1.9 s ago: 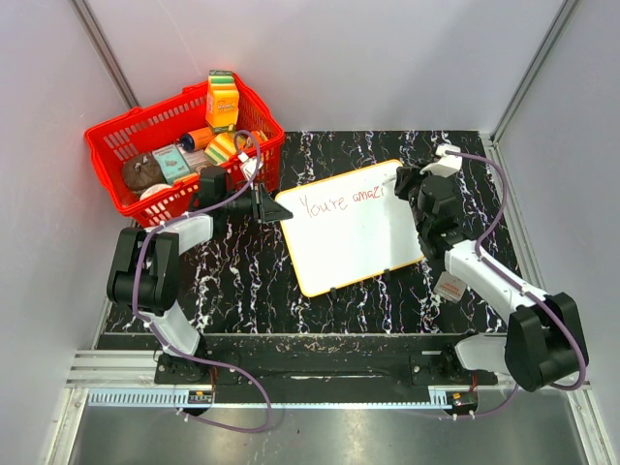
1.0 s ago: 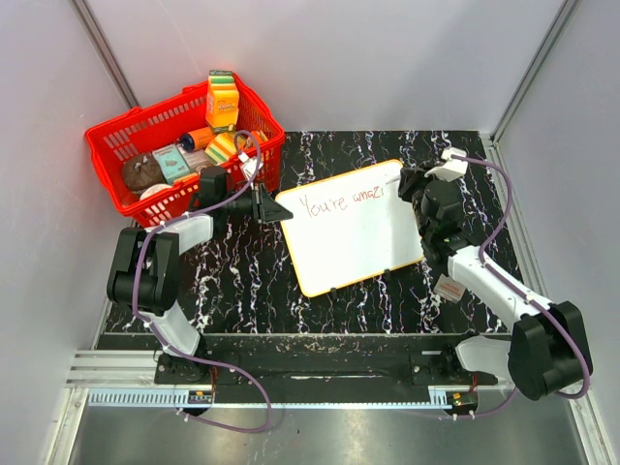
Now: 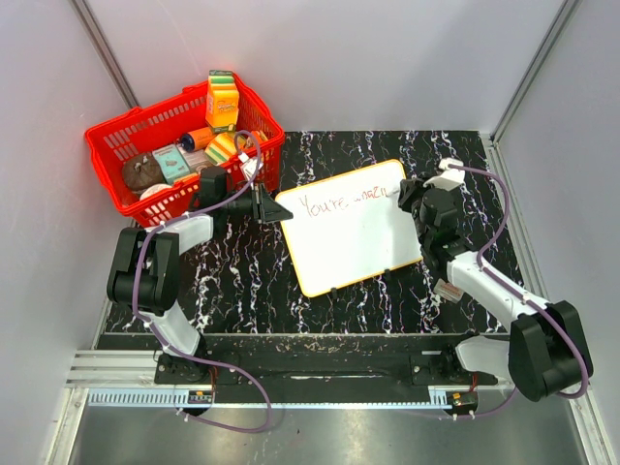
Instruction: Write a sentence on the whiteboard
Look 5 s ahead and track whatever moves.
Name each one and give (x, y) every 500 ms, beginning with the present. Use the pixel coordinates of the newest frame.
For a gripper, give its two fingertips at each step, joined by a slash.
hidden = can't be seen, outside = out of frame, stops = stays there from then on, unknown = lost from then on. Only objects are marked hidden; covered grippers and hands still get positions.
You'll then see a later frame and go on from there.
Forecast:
red-capped white marker: (409, 186) (407, 182) (408, 179) (411, 180) (415, 180) stops
robot's right gripper: (405, 181)/(408, 182) (404, 176)/(407, 177) (406, 171)/(408, 172) (409, 175)/(412, 176) (411, 176)/(413, 177) (419, 170)/(421, 171) stops

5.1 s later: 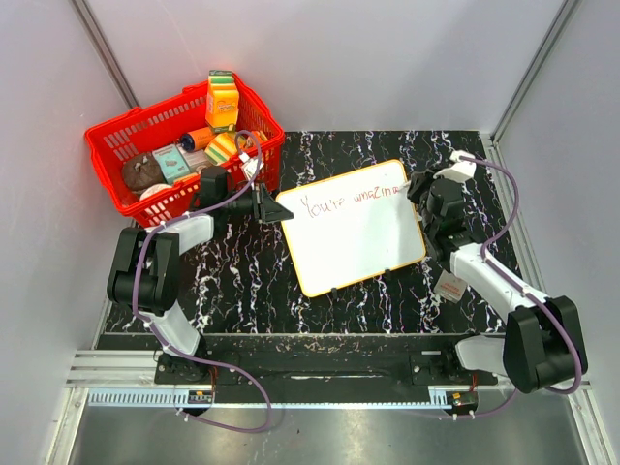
red-capped white marker: (418, 180) (419, 189) (423, 191) (429, 191) (419, 197) (384, 211) (350, 221) (333, 224) (330, 225) (333, 224) (336, 219)
robot's right gripper: (416, 174)/(419, 175) (417, 186)/(420, 187) (413, 189)/(416, 191) (432, 181)/(435, 182) (416, 193)/(419, 193) (373, 209)/(375, 209) (341, 216)/(344, 216) (326, 220)/(329, 219) (324, 223)/(326, 222) (329, 219)/(332, 218) (335, 216)/(338, 215)

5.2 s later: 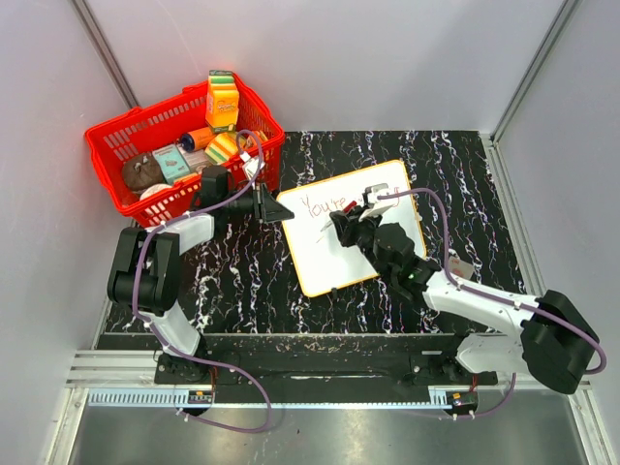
robot's right gripper: (333, 212)/(336, 212) (327, 211)/(330, 210) (328, 214)/(331, 213) (332, 220)/(335, 219) (333, 222)/(336, 222) (338, 226)/(341, 225) (337, 217)/(340, 216) (338, 211)/(341, 210) (338, 213)/(340, 213) (341, 219)/(343, 219) (341, 222)/(343, 222)

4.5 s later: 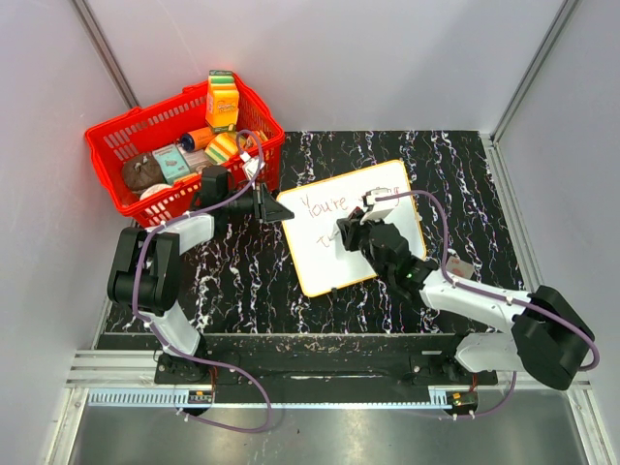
red-capped white marker: (345, 223) (345, 224) (345, 221) (347, 218) (350, 218) (353, 219) (354, 218) (354, 217) (355, 221) (357, 221) (359, 217)
robot's right gripper: (341, 220)/(344, 219) (341, 222)/(343, 222) (340, 218)/(343, 218) (343, 214)/(346, 213) (346, 216)/(349, 216) (349, 213)/(352, 213) (349, 214)/(352, 214) (349, 213)/(352, 213) (349, 217)/(352, 217) (353, 219)/(355, 219) (354, 212)/(357, 212)

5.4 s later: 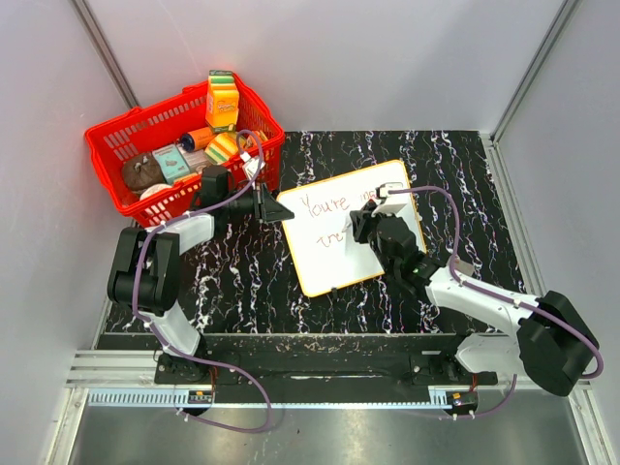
red-capped white marker: (359, 215) (362, 219) (366, 220) (373, 215) (374, 215) (373, 216) (368, 213) (362, 206) (361, 209) (363, 215) (365, 218)
robot's right gripper: (354, 212)/(357, 212) (354, 217)/(357, 217) (362, 217)/(365, 217) (369, 212)/(372, 211) (370, 211)/(373, 211) (369, 211)/(372, 211) (364, 210)/(367, 210) (358, 202)/(361, 202) (357, 206)/(360, 206) (358, 214)/(360, 214) (362, 217)/(364, 217)

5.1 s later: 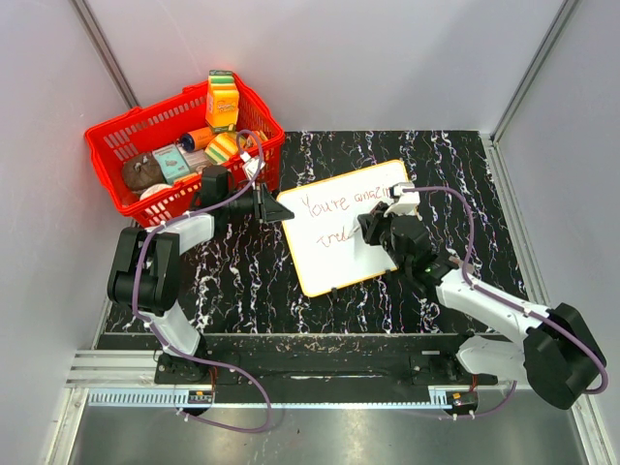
red-capped white marker: (366, 219) (364, 210) (365, 211) (367, 213) (372, 217) (373, 207) (372, 208) (369, 214) (371, 211) (373, 209) (374, 205)
robot's right gripper: (362, 216)/(364, 216) (361, 205)/(364, 205) (361, 208)/(363, 207) (363, 213)/(366, 213) (368, 214)/(370, 214) (369, 203)/(372, 203) (368, 204)/(370, 204) (366, 212)/(369, 212) (365, 220)/(368, 221) (369, 211)/(372, 211) (372, 200)/(375, 200)

